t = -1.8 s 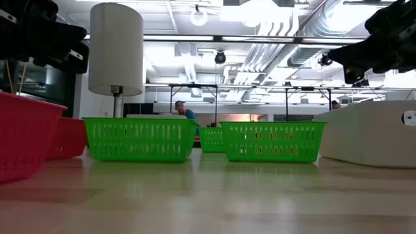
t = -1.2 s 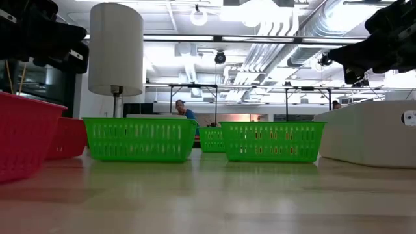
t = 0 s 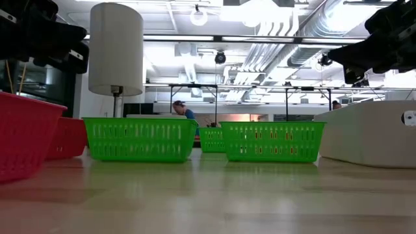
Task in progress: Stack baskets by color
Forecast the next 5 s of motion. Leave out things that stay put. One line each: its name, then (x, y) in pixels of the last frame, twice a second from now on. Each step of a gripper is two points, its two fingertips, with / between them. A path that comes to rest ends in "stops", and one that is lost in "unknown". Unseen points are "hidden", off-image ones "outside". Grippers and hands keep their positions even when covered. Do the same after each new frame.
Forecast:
red plastic basket: (277, 139) (277, 139) (277, 139) (277, 139) (277, 139) (277, 139) (277, 139) (277, 139) (277, 139) (277, 139) (272, 119)
robot's left gripper: (84, 33)/(84, 33) (84, 33)/(84, 33) (84, 33)/(84, 33) (84, 33)/(84, 33) (91, 13)/(91, 13) outside (131, 22)/(127, 10) (127, 30)/(122, 19) (127, 30)/(123, 18) (129, 23)/(125, 10) (134, 29)/(131, 16)
robot's right gripper: (328, 57)/(328, 57) (328, 57)/(328, 57) (328, 57)/(328, 57) (329, 23)/(329, 23) (318, 20)/(318, 20) (296, 39)/(297, 42) (297, 97)/(307, 99) (299, 120)/(311, 121) (299, 121)/(311, 122) (299, 135)/(312, 134) (300, 122)/(301, 122)

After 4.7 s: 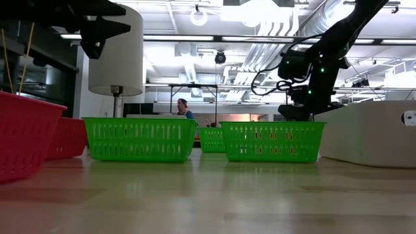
red plastic basket: (277, 139) (269, 106) (262, 73) (259, 64) (254, 69) (253, 70) (235, 73) (164, 35) (62, 50) (38, 68) (42, 77)
robot's left gripper: (130, 28)/(127, 15) (137, 22)/(133, 9) outside (217, 22)/(217, 30) (232, 54)/(230, 70) (232, 68)/(232, 70) (225, 75)/(225, 75) (153, 16)/(153, 16) (6, 27)/(6, 27) outside outside
robot's right gripper: (300, 138)/(309, 137) (292, 98)/(292, 98) (272, 53)/(272, 53) (270, 50)/(270, 50) (263, 55)/(263, 55) (262, 55)/(262, 55) (262, 41)/(268, 47) (284, 31)/(293, 39) (284, 27)/(293, 35) (282, 24)/(291, 33) (282, 24)/(291, 33)

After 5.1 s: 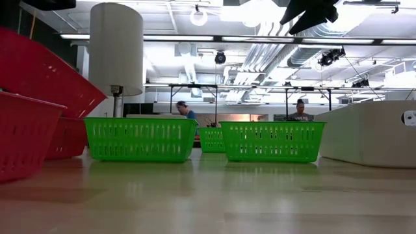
red plastic basket: (43, 78) (38, 83) (45, 75) (54, 64) (64, 53) (58, 76) (61, 89) (53, 89) (48, 95) (47, 99) (47, 99)
red plastic basket: (40, 138) (40, 138) (44, 138) (49, 138) (53, 138) stops
robot's left gripper: outside outside (16, 87)/(16, 87) (43, 70)/(43, 70) (35, 42)/(35, 42) (37, 67)/(37, 67) (33, 78)/(33, 78) (23, 78)/(23, 78) (25, 77)/(22, 77) (39, 74)/(18, 76) (23, 37)/outside

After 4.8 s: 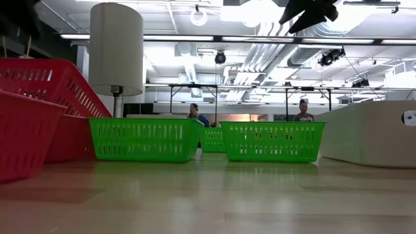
red plastic basket: (47, 99) (47, 99) (47, 99) (48, 100) (49, 101) (61, 106) (62, 107) (62, 107) (62, 107) (73, 99) (94, 78)
red plastic basket: (53, 138) (53, 138) (53, 138) (55, 138) (55, 138) (65, 138) (66, 138) (66, 138) (66, 138) (71, 138) (74, 138)
green plastic basket: (146, 139) (146, 139) (146, 139) (146, 139) (146, 139) (147, 139) (148, 139) (148, 139) (148, 139) (154, 139) (164, 140)
robot's left gripper: (44, 39)/(17, 37) (0, 70)/outside (27, 80)/(27, 80) (33, 94)/(33, 94) (19, 78)/(19, 78) (49, 88)/(49, 88) (44, 60)/(43, 59) (64, 72)/(50, 70) (62, 83)/(48, 81) (59, 64)/(58, 64) (75, 51)/(75, 51)
robot's right gripper: (281, 24)/(290, 33) (275, 35)/(285, 41) stops

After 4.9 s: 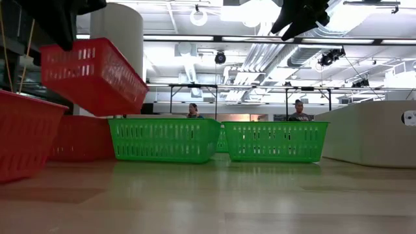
red plastic basket: (95, 77) (91, 84) (85, 91) (77, 109) (73, 126) (72, 133) stops
red plastic basket: (25, 135) (25, 135) (25, 135) (25, 135) (25, 135) (25, 135) (25, 135) (25, 135) (25, 135) (25, 135) (27, 126)
robot's left gripper: (74, 52)/(74, 52) (68, 64)/(68, 64) (61, 71)/(61, 71) (56, 91)/(55, 92) (73, 71)/(57, 77) (77, 5)/outside (54, 82)/(12, 70) (66, 92)/(33, 85) (49, 115)/(13, 108) (35, 137)/outside (25, 135)/(13, 135)

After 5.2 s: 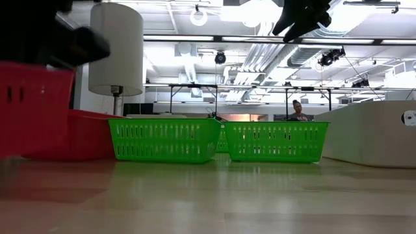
red plastic basket: (30, 109) (52, 18) (88, 63) (67, 90) (67, 105) (72, 117) (72, 118) (72, 118) (72, 118) (71, 121) (68, 128)
robot's left gripper: (34, 102)/(31, 101) (87, 10)/(86, 10) (115, 46)/(115, 46) (107, 83)/(107, 83) (112, 86)/(111, 86) (116, 88)/(110, 86) (133, 72)/(128, 69) (133, 45)/(133, 45) (121, 67)/(121, 67) (119, 88)/(119, 88) (132, 63)/(132, 63)
robot's right gripper: (275, 35)/(284, 41) (275, 35)/(285, 41) (272, 41)/(282, 47) (274, 47)/(284, 51) stops

